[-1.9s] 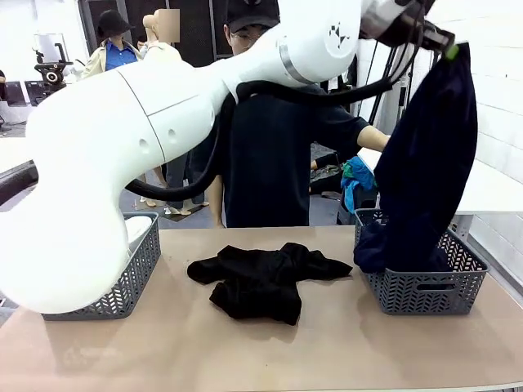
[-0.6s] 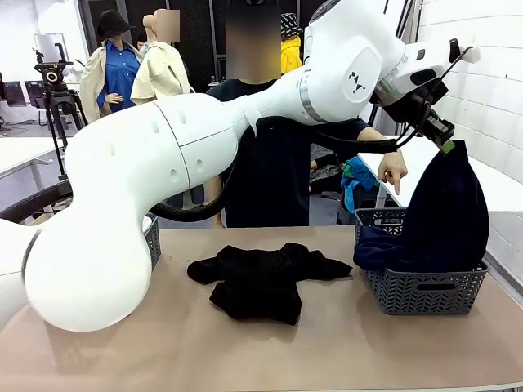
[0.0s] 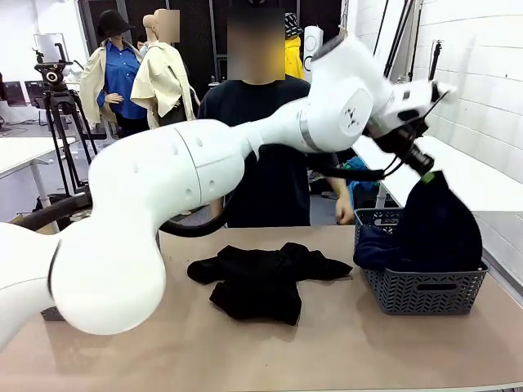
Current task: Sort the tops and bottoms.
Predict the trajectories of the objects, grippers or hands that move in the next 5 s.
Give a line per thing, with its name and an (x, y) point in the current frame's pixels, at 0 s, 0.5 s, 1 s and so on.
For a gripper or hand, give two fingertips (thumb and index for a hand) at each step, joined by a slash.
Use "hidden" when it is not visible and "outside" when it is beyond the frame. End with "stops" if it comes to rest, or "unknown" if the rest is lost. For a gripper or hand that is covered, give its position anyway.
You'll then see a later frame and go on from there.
navy blue garment: (430, 234) (424, 239) (417, 244) stops
left gripper: (429, 180)/(433, 176) (427, 196)/(423, 193) (425, 211)/(412, 209) (422, 193)/(396, 194) (382, 140)/(354, 138) (278, 87)/(242, 82) (213, 96)/(177, 87) (146, 152)/(97, 146) (95, 200)/(41, 196) (64, 233)/(10, 232) (64, 233)/(10, 232)
hand on the right: (338, 220)/(342, 225) (328, 225)/(332, 234) (317, 231)/(321, 243) stops

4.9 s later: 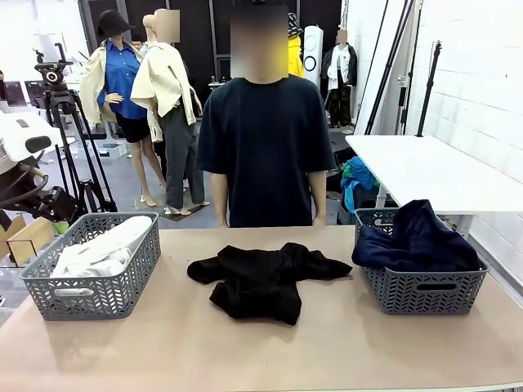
left gripper: (64, 233)/(10, 232) (64, 233)/(10, 232) (87, 210)/(32, 206) stops
right gripper: outside (452, 174)/(482, 169) (367, 140)/(397, 137) (300, 192)/(327, 187) (269, 258)/(294, 247) (269, 298)/(292, 281) (266, 294)/(290, 278) (260, 312)/(285, 295) (263, 317)/(285, 301) (270, 312)/(278, 305) (274, 303)/(279, 299)

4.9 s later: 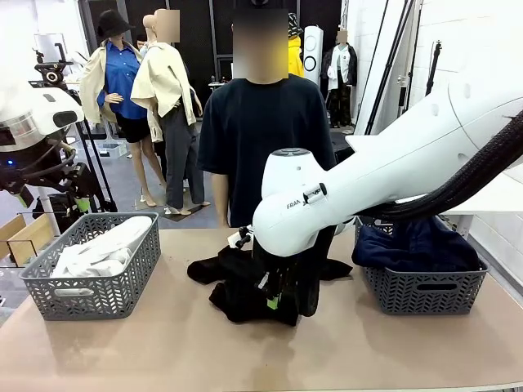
black garment: (265, 280) (266, 276) (296, 241) (310, 192) (309, 170) stops
right gripper: (272, 309)/(277, 305) (281, 279)/(286, 275) (315, 166)/(320, 163) (311, 109)/(316, 108) (311, 61)/(316, 60) stops
hand on the left: (230, 238)/(227, 252) (230, 238)/(227, 252) (230, 238)/(227, 252) (230, 238)/(227, 252) (230, 238)/(227, 252) (230, 238)/(227, 252) (230, 238)/(227, 252) (230, 238)/(227, 252) (228, 239)/(224, 253) (222, 240)/(218, 254) (218, 240)/(213, 254)
hand on the right: outside outside outside outside outside outside outside (390, 179)/(402, 194) (389, 177)/(402, 194) (383, 177)/(396, 194) (378, 177)/(391, 193)

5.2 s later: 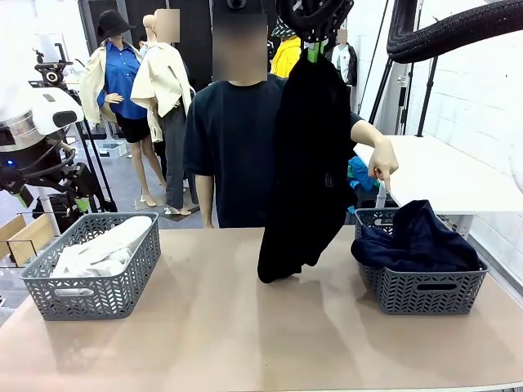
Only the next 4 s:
navy blue garment: (416, 243) (416, 243) (416, 243) (416, 243) (416, 244) (416, 247) (416, 249) (415, 251) (415, 253)
black garment: (309, 166) (315, 163) (350, 143) (411, 117) (433, 125) (425, 149) (418, 171) (408, 193) (398, 215)
right gripper: (311, 62)/(316, 60) (322, 55)/(328, 53) (364, 31)/(370, 29) (431, 3)/(436, 2) (458, 12)/(463, 12) (446, 49)/(451, 48) (433, 79)/(443, 77) (423, 87)/(448, 83) (414, 96)/(453, 90)
hand on the left: (217, 240)/(212, 254) (222, 240)/(217, 254) stops

